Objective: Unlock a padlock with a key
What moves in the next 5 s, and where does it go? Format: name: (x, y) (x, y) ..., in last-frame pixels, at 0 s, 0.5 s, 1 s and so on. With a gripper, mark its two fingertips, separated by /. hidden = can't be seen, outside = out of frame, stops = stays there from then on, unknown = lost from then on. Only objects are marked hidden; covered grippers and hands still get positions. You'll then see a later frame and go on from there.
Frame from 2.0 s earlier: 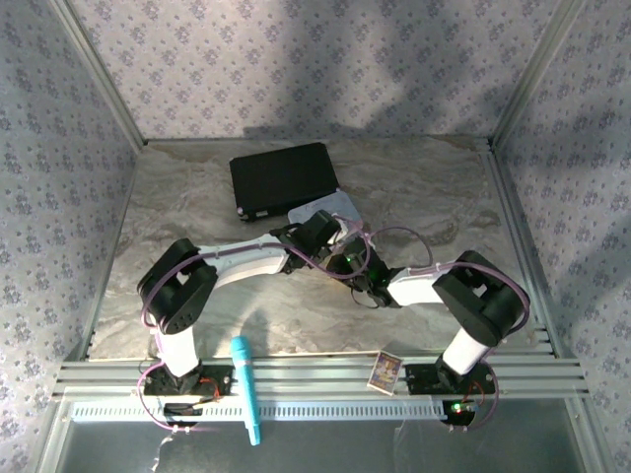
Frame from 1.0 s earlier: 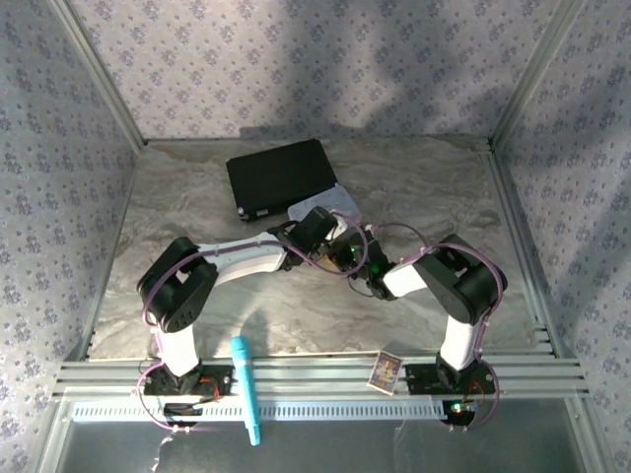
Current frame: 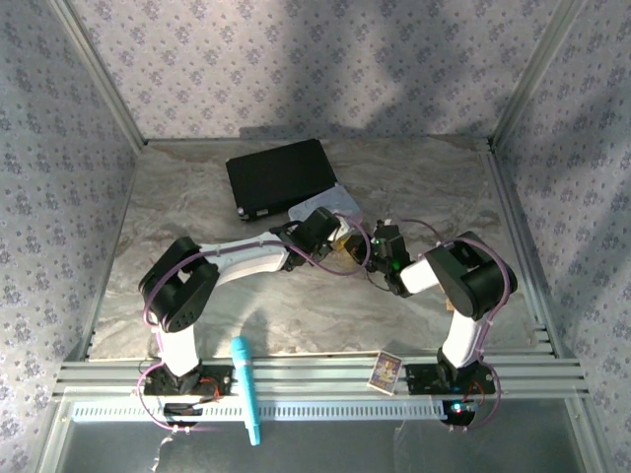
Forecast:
robot's right gripper: (348, 238)/(348, 238) (351, 238)/(351, 238) (358, 239)/(360, 243) (344, 245)/(354, 252) (333, 244)/(341, 249) (328, 246)/(329, 247) (332, 246)/(332, 246) (343, 243)/(343, 243) (346, 244)/(353, 248) (334, 250)/(347, 253) (327, 253)/(343, 254)

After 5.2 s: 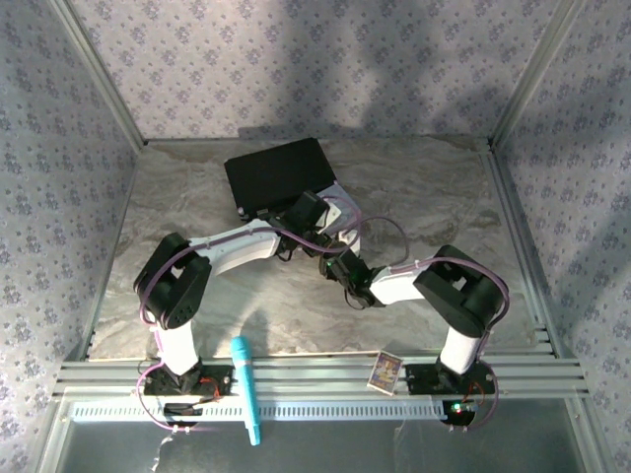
brass padlock: hidden hidden (335, 242) (336, 244) (337, 245) (337, 245) (337, 245) hidden (372, 266) (389, 276) (394, 278)
robot's left gripper: (312, 226)/(325, 238) (312, 227)/(325, 238) (312, 226)/(325, 238) (312, 225)/(325, 237) (312, 225)/(325, 237) (308, 222)/(324, 235) (294, 211)/(321, 223) (271, 228)/(300, 237) (264, 238)/(294, 246) (257, 242)/(287, 249) (236, 239)/(271, 242)
robot's right gripper: (326, 254)/(342, 255) (335, 249)/(340, 250) (340, 249)/(340, 249) (339, 246)/(340, 246) (341, 245)/(341, 245) (358, 247)/(367, 252) (333, 236)/(351, 242) (342, 240)/(352, 242) (365, 256)/(372, 256) (387, 275)/(398, 274) (388, 269)/(417, 266)

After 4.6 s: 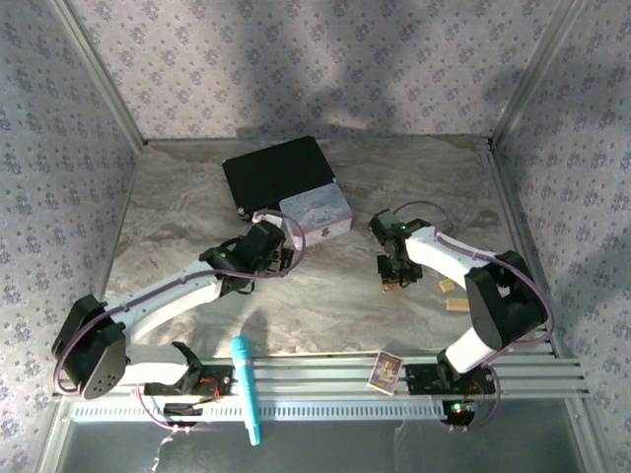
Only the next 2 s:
robot's left gripper: (255, 242)/(285, 248) (216, 239)/(254, 237) (163, 240)/(200, 229) (163, 236)/(198, 227) (176, 225)/(210, 220)
robot's right gripper: (391, 276)/(403, 275) (388, 255)/(424, 253) (423, 222)/(460, 224) (429, 228)/(464, 232) (428, 224)/(462, 227)

